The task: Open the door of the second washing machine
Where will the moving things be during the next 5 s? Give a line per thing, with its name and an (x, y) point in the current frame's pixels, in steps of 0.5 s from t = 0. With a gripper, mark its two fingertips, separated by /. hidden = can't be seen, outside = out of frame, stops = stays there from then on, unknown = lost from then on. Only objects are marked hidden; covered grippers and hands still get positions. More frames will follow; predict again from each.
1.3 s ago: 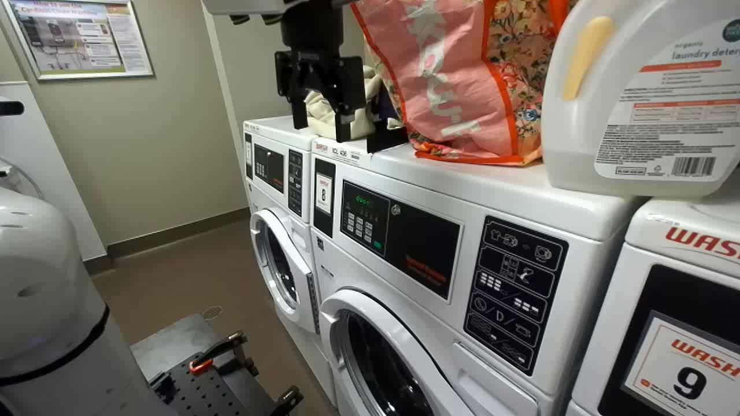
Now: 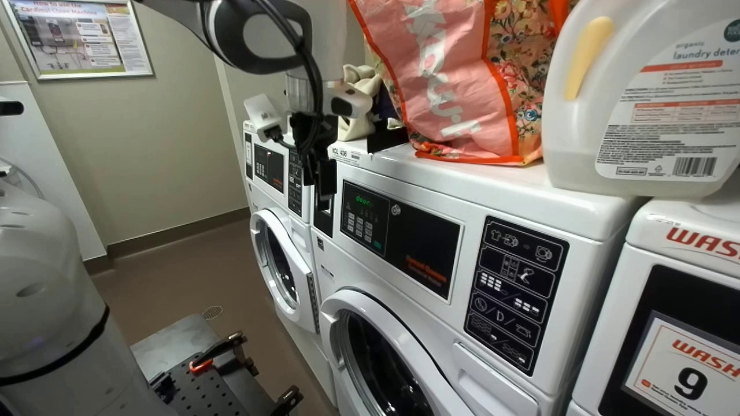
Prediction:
round white washing machine door: (387, 369) (387, 369) (387, 369) (387, 369) (387, 369) (387, 369) (387, 369) (387, 369) (387, 369) (382, 371) (371, 376)
gripper: (325, 208)/(310, 185) (311, 247)/(312, 221) (319, 267)/(325, 240) (324, 283)/(330, 256) (321, 292)/(330, 264) (321, 296)/(331, 268) (321, 304)/(332, 276) (330, 320)/(341, 291) (332, 321)/(342, 292) (329, 323)/(340, 294) (313, 336)/(327, 308)

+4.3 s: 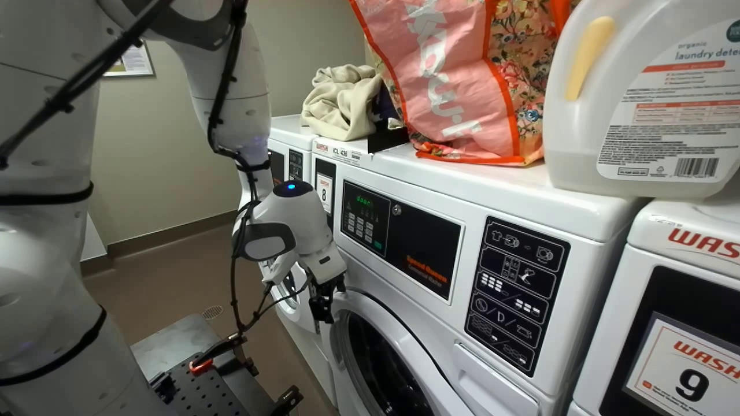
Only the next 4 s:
round white washing machine door: (387, 369) (376, 374) (365, 379) (354, 384) (343, 389) (337, 392) stops
gripper: (331, 321)/(342, 293) (321, 329)/(334, 301) (302, 343)/(318, 314) (291, 348)/(308, 321) (270, 361)/(288, 336) (272, 360)/(290, 338) (284, 304)/(297, 282) (270, 233)/(278, 214) (263, 165)/(266, 150)

